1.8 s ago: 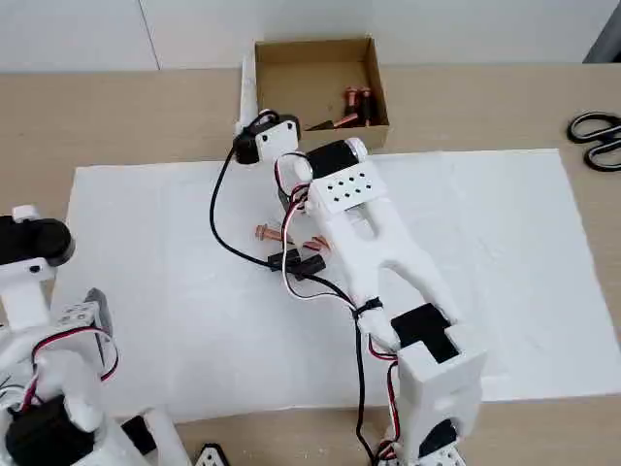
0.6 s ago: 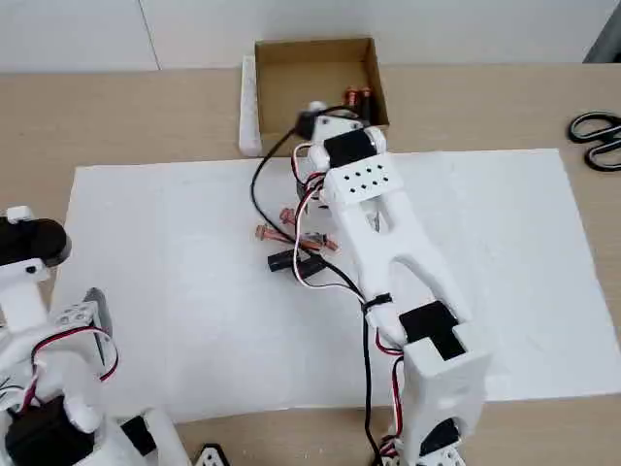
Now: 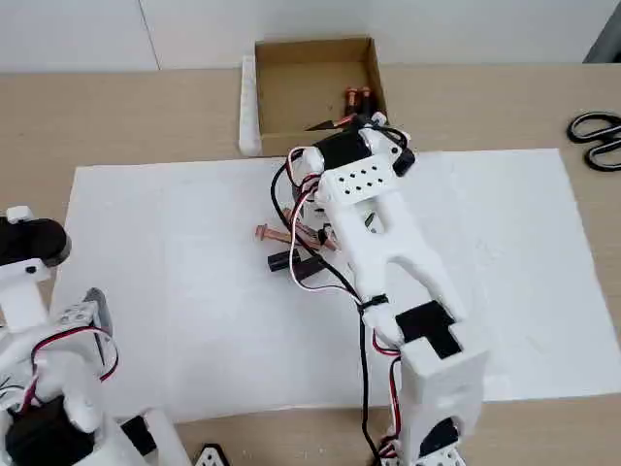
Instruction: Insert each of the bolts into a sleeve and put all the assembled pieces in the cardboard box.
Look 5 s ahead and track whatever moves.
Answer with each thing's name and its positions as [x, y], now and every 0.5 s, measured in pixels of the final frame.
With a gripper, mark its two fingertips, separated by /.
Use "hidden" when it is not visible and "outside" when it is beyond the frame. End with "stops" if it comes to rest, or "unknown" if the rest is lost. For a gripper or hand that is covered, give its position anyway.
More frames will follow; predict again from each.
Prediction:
black sleeve: [309, 267] [309, 267] [309, 267] [309, 271] [313, 269] [350, 231] [370, 238] [386, 244] [385, 249] stops
right gripper: [319, 228]/[344, 243] [298, 245]/[322, 263] [300, 254]/[320, 271] [303, 261]/[316, 278] [307, 260]/[321, 275] [343, 224]/[360, 234] [361, 231]/[380, 236] [375, 238]/[397, 238] [372, 244]/[400, 243] stops

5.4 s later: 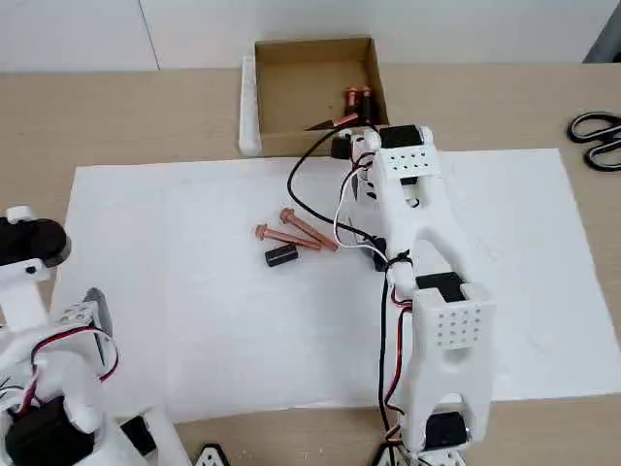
black sleeve: [380, 254] [383, 254] [389, 235] [408, 199] [460, 210] [468, 229] [467, 229] [464, 239] [464, 240] [464, 240] [442, 219]
black sleeve: [281, 255] [281, 255] [281, 255] [281, 255] [281, 255] [281, 255] [281, 255] [284, 271] [287, 298] stops
copper bolt: [308, 229] [308, 229] [308, 229] [308, 229] [308, 229] [308, 229] [308, 229] [303, 238] [313, 238] [325, 194] [295, 66]
copper bolt: [286, 238] [286, 238] [286, 238] [286, 238] [286, 238] [286, 238] [285, 241] [280, 252] [269, 253] stops
left gripper: [91, 291]/[98, 289] [91, 291]/[98, 289] [88, 286]/[95, 284] [100, 254]/[110, 252] [194, 176]/[215, 172] [278, 207]/[312, 190] [281, 221]/[318, 194] [289, 230]/[304, 219] [305, 225]/[315, 222] [319, 179]/[331, 178] [288, 72]/[303, 72]
right gripper: [368, 249]/[397, 244] [373, 252]/[393, 249] [379, 234]/[399, 230] [397, 195]/[418, 195] [449, 203]/[471, 206] [456, 222]/[478, 226] [455, 223]/[477, 227] [453, 232]/[475, 236] [453, 233]/[475, 237] [453, 233]/[475, 237] [431, 215]/[454, 216]

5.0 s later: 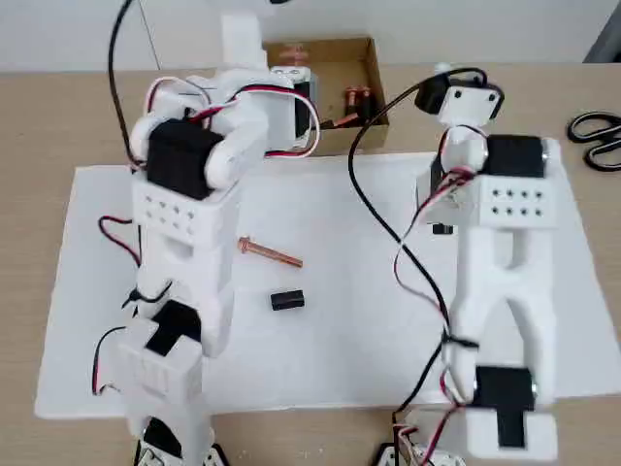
black sleeve: [442, 219] [471, 209] hidden [385, 231] [375, 245] [367, 252] [366, 254] [365, 257] [363, 260] stops
copper bolt: [295, 66] [263, 98] [241, 155] [256, 152] [222, 159] [266, 152] [316, 168] [339, 177] [342, 183] [345, 188] [348, 193]
left gripper: [288, 72]/[303, 72] [256, 105]/[274, 105] [234, 164]/[253, 162] [249, 160]/[269, 158] [215, 161]/[237, 161] [259, 153]/[279, 153] [309, 169]/[329, 170] [331, 179]/[351, 180] [333, 184]/[354, 186] [336, 189]/[357, 191] [339, 193]/[360, 196]
right gripper: [431, 215]/[454, 216] [452, 206]/[486, 208] [444, 219]/[480, 217] [367, 226]/[399, 218] [356, 238]/[388, 228] [348, 246]/[381, 239] [348, 248]/[381, 242] [346, 251]/[379, 244] [345, 255]/[376, 247] stops

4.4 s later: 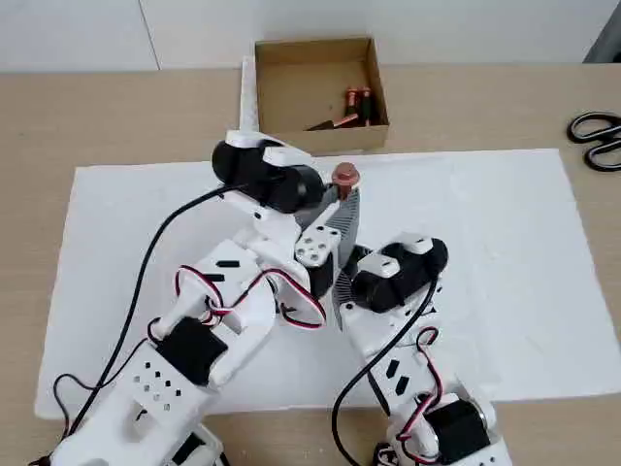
copper bolt: [344, 187] [348, 192] [351, 197] [352, 205] [352, 215] hidden hidden hidden [355, 258] [363, 256] [418, 245]
left gripper: [336, 188]/[356, 190] [339, 192]/[359, 195] [341, 196]/[363, 199] [343, 204]/[364, 207] [343, 214]/[363, 217] [343, 225]/[362, 228] [343, 235]/[362, 239] [340, 243]/[362, 250] [298, 240]/[331, 254] [128, 209]/[160, 212] [73, 254]/[98, 254]
right gripper: [343, 257]/[375, 249] [343, 257]/[375, 249] [343, 257]/[375, 249] [343, 257]/[374, 249] [343, 257]/[374, 249] [343, 258]/[374, 249] [343, 259]/[374, 250] [343, 259]/[374, 250] [343, 259]/[374, 250] [347, 255]/[379, 248] [400, 249]/[432, 245]

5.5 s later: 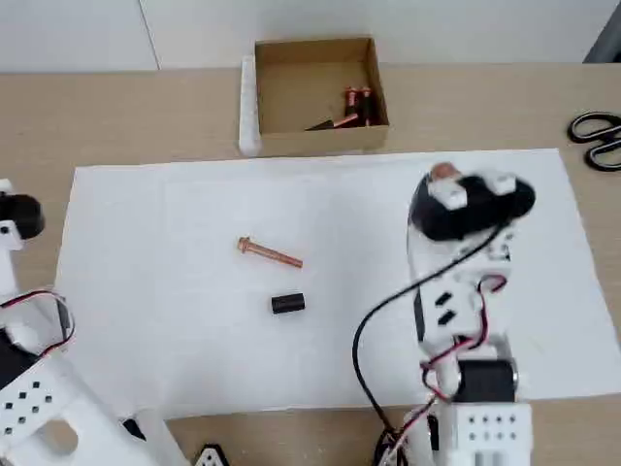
black sleeve: hidden [390, 75] hidden hidden hidden [295, 103] [297, 101] hidden hidden hidden hidden
copper bolt: [443, 182] hidden hidden hidden hidden [297, 102] [298, 100] [302, 108] [308, 119] [310, 123] [310, 123]
left gripper: [47, 299]/[61, 299] [50, 324]/[60, 323] [50, 324]/[60, 323] [50, 325]/[60, 324] [50, 326]/[60, 325] [23, 332]/[34, 331] outside outside [0, 344]/[12, 342] [7, 330]/[18, 328] [18, 306]/[29, 306]
right gripper: [425, 184]/[458, 183] [377, 72]/[402, 68] [295, 71]/[316, 65] [282, 89]/[304, 84] [286, 88]/[316, 79] [315, 86]/[346, 79] [335, 101]/[366, 95] [336, 139]/[366, 132] [333, 181]/[362, 172] [331, 213]/[359, 202] [331, 239]/[358, 224]

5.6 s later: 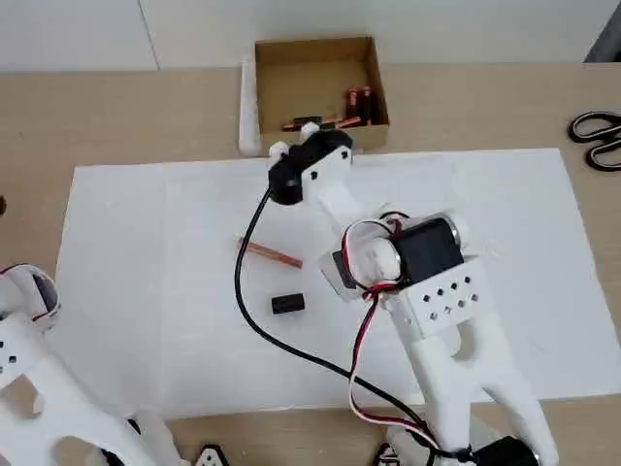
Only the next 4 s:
black sleeve: [288, 303] hidden hidden hidden hidden hidden hidden [367, 251] [359, 253]
left gripper: [32, 278]/[43, 279] [25, 286]/[35, 287] [18, 295]/[28, 296] stops
right gripper: [330, 270]/[356, 251] [306, 291]/[330, 269] [282, 312]/[303, 287] [278, 316]/[293, 290] [278, 312]/[291, 293] [289, 291]/[303, 274] [338, 255]/[357, 247] [356, 249]/[377, 245] [348, 251]/[370, 247]

